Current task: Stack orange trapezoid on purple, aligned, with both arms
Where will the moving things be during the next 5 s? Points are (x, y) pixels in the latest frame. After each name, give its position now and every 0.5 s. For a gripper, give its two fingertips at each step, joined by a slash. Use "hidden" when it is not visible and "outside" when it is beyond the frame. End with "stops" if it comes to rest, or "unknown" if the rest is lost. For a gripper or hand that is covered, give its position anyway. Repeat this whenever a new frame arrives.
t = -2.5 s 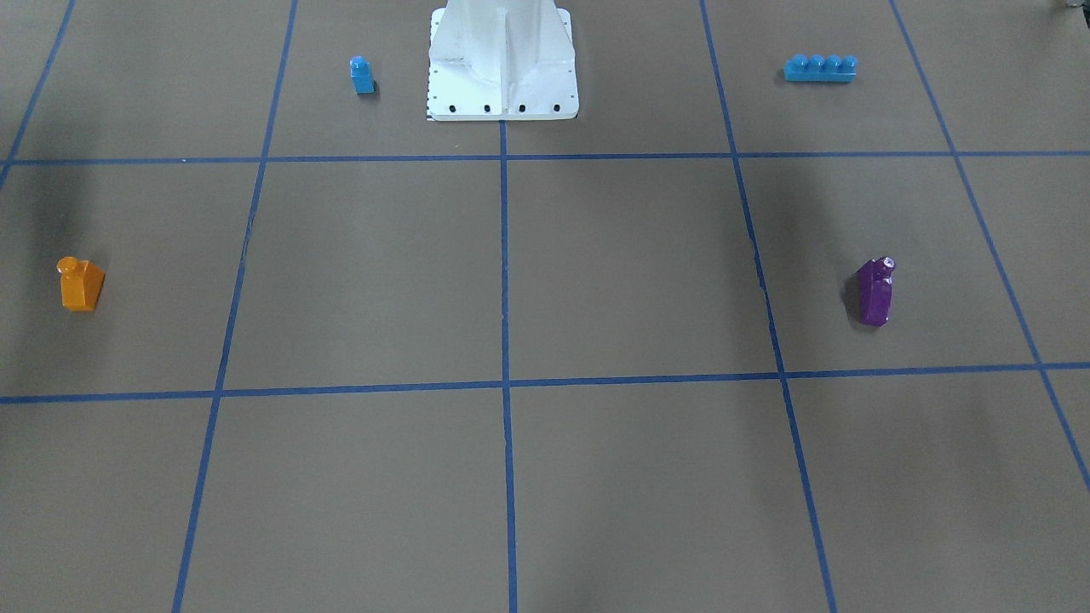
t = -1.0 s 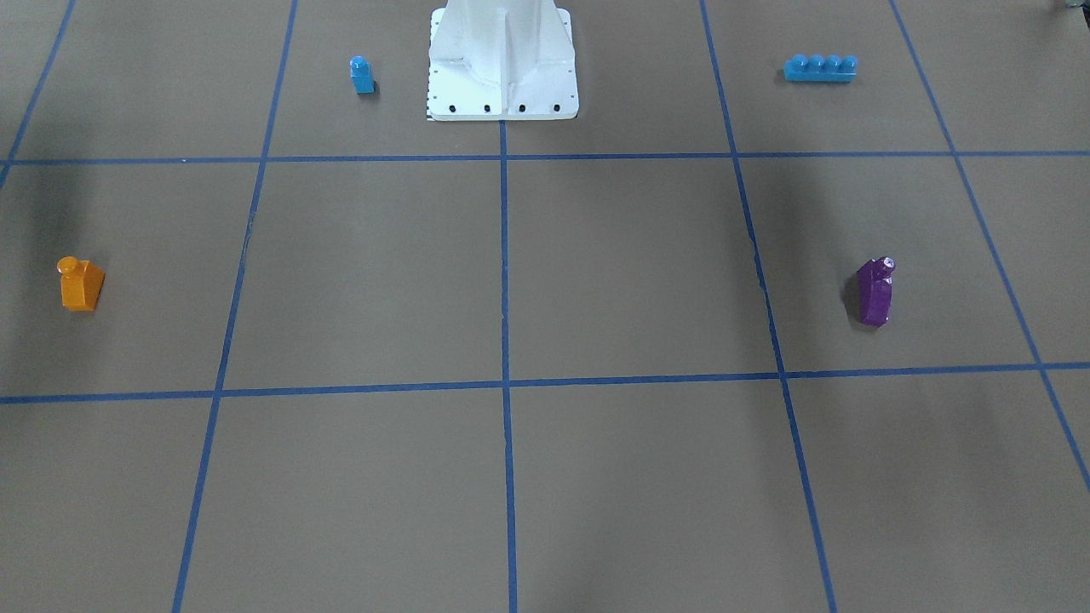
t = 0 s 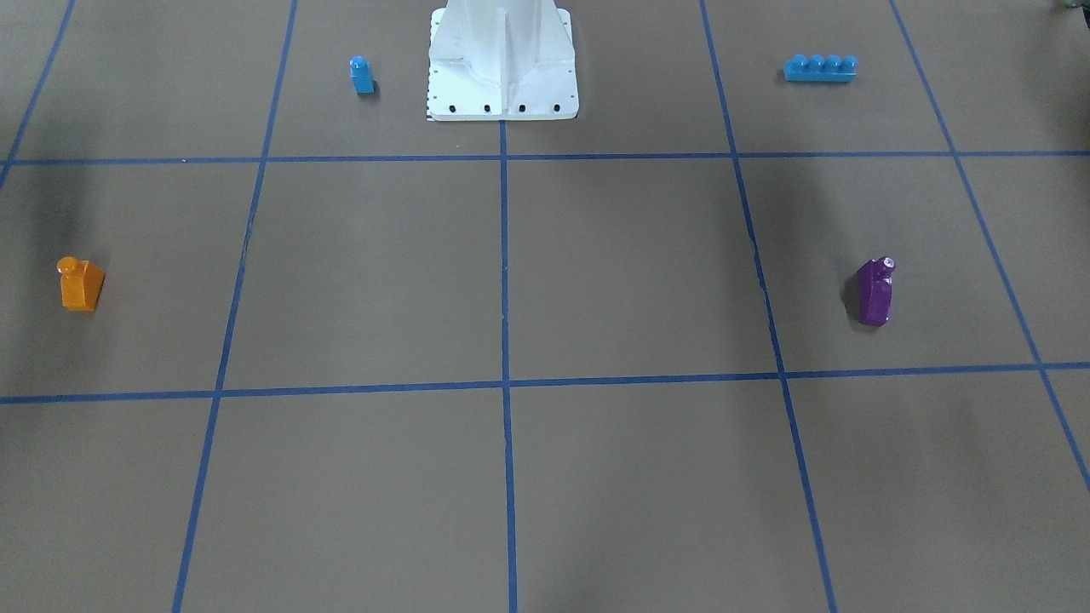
purple trapezoid block: (875, 291) (875, 291) (875, 291) (875, 291) (875, 291) (875, 291) (856, 293) (782, 300) (698, 300) (606, 296) (514, 292)
robot's left gripper: outside outside/(1081, 243) (1056, 268)/(994, 251) (952, 279)/(894, 264) (912, 284)/(856, 270) (903, 285)/(851, 273) (887, 284)/(859, 278) (829, 289)/(808, 285) (641, 273)/(620, 269) (532, 265)/(510, 262) (515, 269)/(493, 267)

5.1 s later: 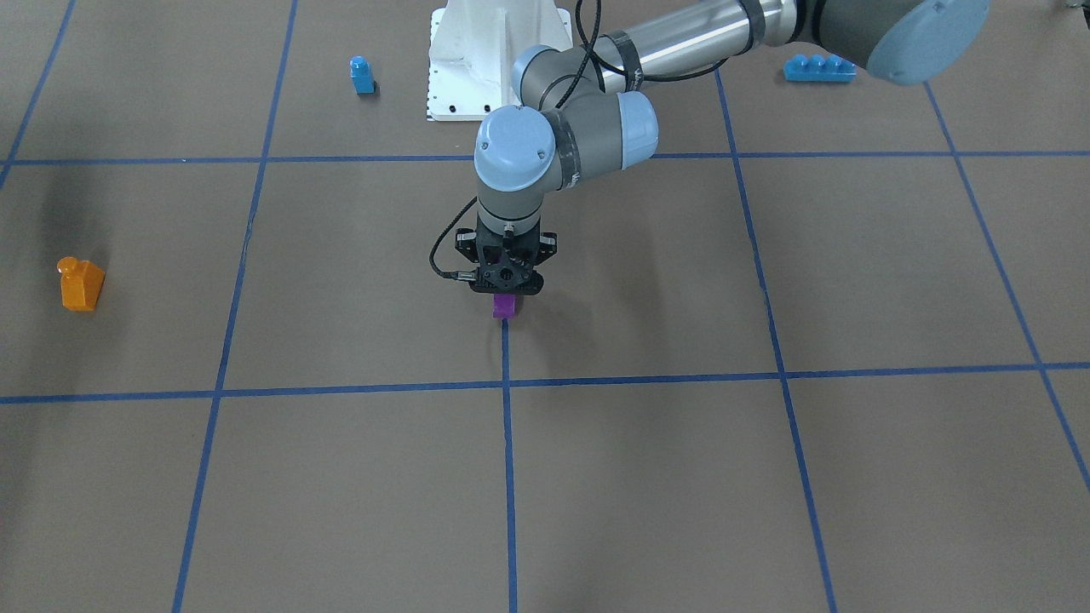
orange trapezoid block: (80, 284) (80, 284) (80, 284) (80, 284) (80, 284) (80, 284) (89, 286) (100, 287) (191, 278) (331, 262) (472, 247)
robot's left gripper: (514, 269)/(493, 268) (516, 269)/(493, 268) (528, 267)/(477, 266) (543, 276)/(480, 274) (550, 273)/(486, 271) (551, 271)/(486, 269) (550, 270)/(486, 269) (551, 270)/(486, 269) (618, 267)/(554, 262) (732, 272)/(670, 262) (790, 278)/(727, 268)
robot's right gripper: outside outside outside (53, 286)/outside (90, 291)/(26, 292) (100, 293)/(38, 294) (100, 288)/(51, 291) (100, 287)/(78, 289) (206, 295)/(183, 297) (410, 267)/(387, 268) (497, 249)/(474, 251)

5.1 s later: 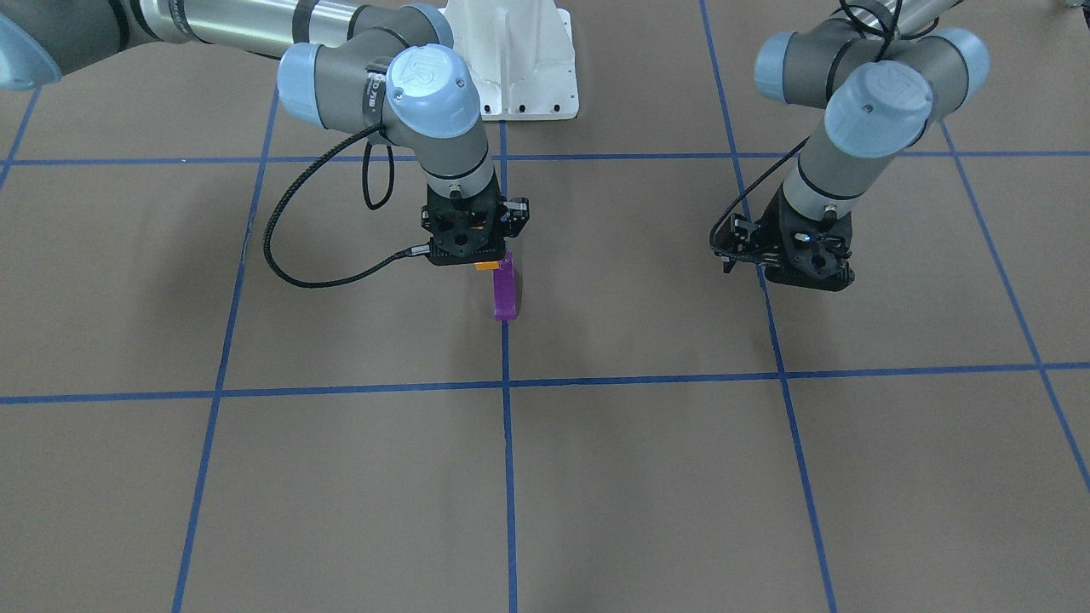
robot's left gripper: (791, 278)/(728, 268) (793, 277)/(730, 267) (793, 277)/(730, 267) (793, 276)/(730, 267) (792, 275)/(729, 265) (792, 274)/(729, 265) (790, 273)/(727, 264) (793, 273)/(729, 263) (881, 278)/(815, 265) (1056, 290)/(986, 272) outside
robot's right gripper: (499, 249)/(476, 251) (502, 255)/(479, 257) (505, 256)/(482, 258) (506, 257)/(484, 259) (512, 261)/(489, 263) (512, 261)/(490, 263) (518, 261)/(483, 264) (531, 255)/(471, 260) (407, 264)/(341, 267) (175, 291)/(99, 296) outside

